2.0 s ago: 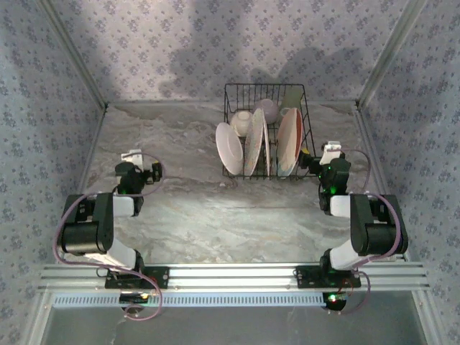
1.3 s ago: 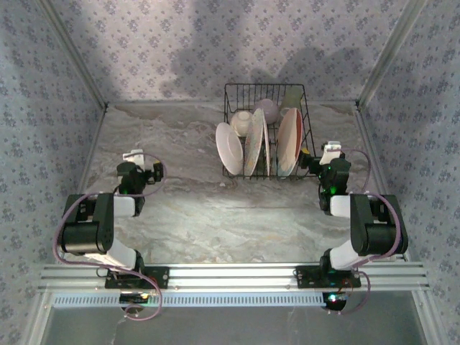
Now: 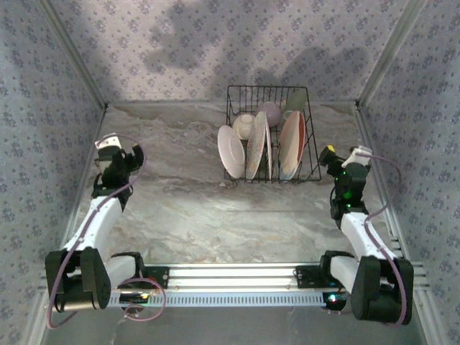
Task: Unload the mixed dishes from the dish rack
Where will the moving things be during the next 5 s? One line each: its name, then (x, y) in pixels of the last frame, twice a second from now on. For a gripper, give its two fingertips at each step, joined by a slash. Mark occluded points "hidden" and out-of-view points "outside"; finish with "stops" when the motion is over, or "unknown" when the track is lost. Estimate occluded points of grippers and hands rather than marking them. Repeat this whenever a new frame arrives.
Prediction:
pink, blue and red patterned plate: (292, 145) (292, 145) (292, 145) (292, 145) (292, 145) (292, 145) (292, 145) (292, 145) (294, 142) (306, 120) (303, 85)
robot's left gripper: (109, 156)/(135, 147) (120, 152)/(143, 140) (179, 152)/(196, 153) (193, 159)/(205, 174) (192, 159)/(206, 175) (194, 160)/(209, 177) (196, 161)/(210, 178) (196, 161)/(211, 178) (195, 161)/(210, 176) (193, 160)/(210, 174) (190, 151)/(209, 162)
robot's right gripper: (331, 147)/(356, 157) (358, 138)/(374, 159) (326, 137)/(351, 150) (300, 149)/(322, 155) (297, 148)/(311, 151) (298, 148)/(305, 149) (301, 146)/(302, 146) (302, 146)/(302, 146) (306, 141)/(307, 141) (320, 128)/(321, 128) (322, 108)/(323, 108)

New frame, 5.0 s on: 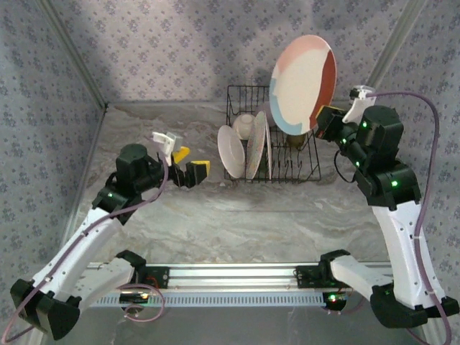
pink, blue and red patterned plate: (303, 85) (270, 58) (243, 57) (230, 73) (226, 73) (223, 73) (214, 72) (176, 72) (178, 117) (184, 129) (185, 128)
robot's left gripper: (190, 151)/(209, 163) (174, 127)/(184, 126) (185, 100)/(183, 98) (200, 97)/(199, 96) (198, 94)/(198, 94) (196, 97)/(196, 97) (193, 97)/(193, 97) (158, 96)/(158, 96) (162, 128)/(162, 127) (169, 141)/(169, 140) (170, 139)/(170, 139)
robot's right gripper: (323, 108)/(323, 108) (303, 82)/(303, 82) (285, 77)/(285, 77) (272, 90)/(272, 90) (271, 91)/(271, 91) (269, 91)/(271, 101) (277, 94)/(284, 104) (277, 123)/(295, 125) (272, 134)/(292, 133) (259, 151)/(277, 146) (252, 165)/(272, 158)

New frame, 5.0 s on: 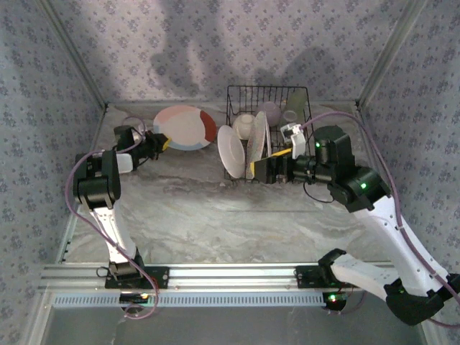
robot's left gripper: (170, 139)/(170, 139) (166, 140)/(166, 140) (163, 140)/(164, 136) (160, 146)/(162, 133) (149, 154)/(154, 134) (126, 143)/(135, 121) (161, 153)/(174, 143) (180, 161)/(193, 160) stops
robot's right gripper: (252, 165)/(272, 158) (250, 169)/(271, 161) (249, 169)/(271, 161) (254, 165)/(278, 158) (272, 158)/(302, 154) (270, 158)/(301, 154) (268, 157)/(293, 153) (266, 156)/(289, 153) (267, 154)/(285, 153) (269, 154)/(281, 153) (270, 150)/(276, 150)

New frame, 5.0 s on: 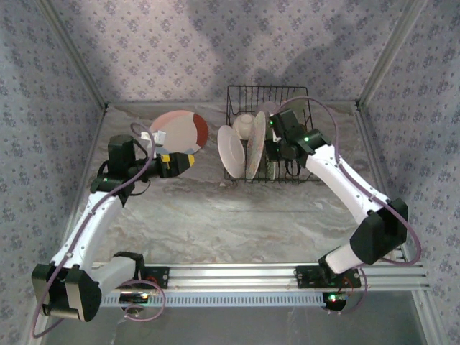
green striped plate: (272, 145) (273, 145) (273, 143) (275, 136) (282, 123) (293, 113) (276, 106) (248, 98) (240, 100) stops
robot's left gripper: (180, 160)/(193, 159) (181, 160)/(193, 159) (188, 160)/(196, 160) (191, 161)/(199, 164) (192, 163)/(200, 166) (191, 163)/(200, 165) (189, 159)/(198, 161) (185, 138)/(194, 140) (194, 124)/(199, 122) (200, 118)/(203, 115) (201, 115)/(201, 113)
robot's right gripper: (271, 150)/(276, 150) (276, 149)/(277, 149) (277, 147)/(278, 147) (282, 141)/(283, 141) (291, 131)/(292, 131) (310, 124)/(311, 124) (296, 124)/(297, 124) (279, 112)/(279, 113) (274, 114)/(274, 114) stops

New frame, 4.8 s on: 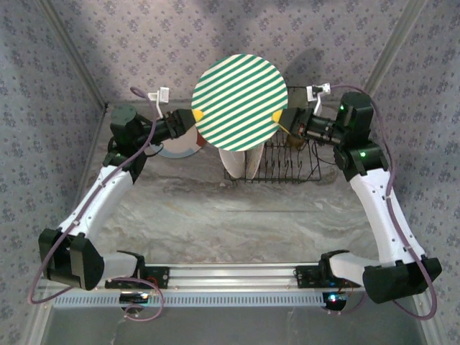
green striped plate: (239, 102) (239, 100) (237, 102) (217, 95) (186, 88) (171, 108) (174, 123) (176, 130) stops
robot's left gripper: (201, 116)/(202, 114) (201, 114)/(201, 113) (200, 113)/(200, 113) (194, 112)/(194, 112) (155, 100)/(155, 100) (149, 121)/(149, 121) (153, 136)/(153, 136) (156, 143)/(156, 143) (158, 145)/(158, 145) (158, 141)/(158, 141) (158, 142)/(158, 136)
robot's right gripper: (273, 116)/(274, 116) (273, 114)/(274, 115) (273, 114)/(275, 118) (276, 112)/(287, 123) (276, 124)/(294, 133) (267, 133)/(286, 138) (257, 139)/(277, 141) (255, 141)/(274, 143) (253, 144)/(272, 145) stops

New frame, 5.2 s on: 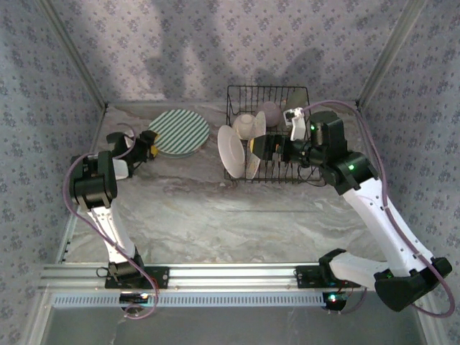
floral plate: (256, 145) (256, 145) (256, 145) (256, 145) (256, 145) (256, 145) (256, 145) (257, 145) (258, 146) (264, 142) (272, 127)
robot's left gripper: (158, 145)/(158, 135) (155, 149)/(157, 130) (143, 141)/(147, 120) (142, 131)/(156, 119) (169, 157)/(184, 155) (172, 159)/(187, 157) stops
robot's right gripper: (252, 144)/(272, 145) (255, 148)/(277, 150) (263, 148)/(290, 150) (258, 143)/(285, 145) (255, 139)/(278, 140) (257, 142)/(273, 143) (262, 141)/(269, 141) (266, 140)/(266, 140) (269, 139)/(269, 139) (275, 136)/(276, 136) (288, 124)/(288, 124)

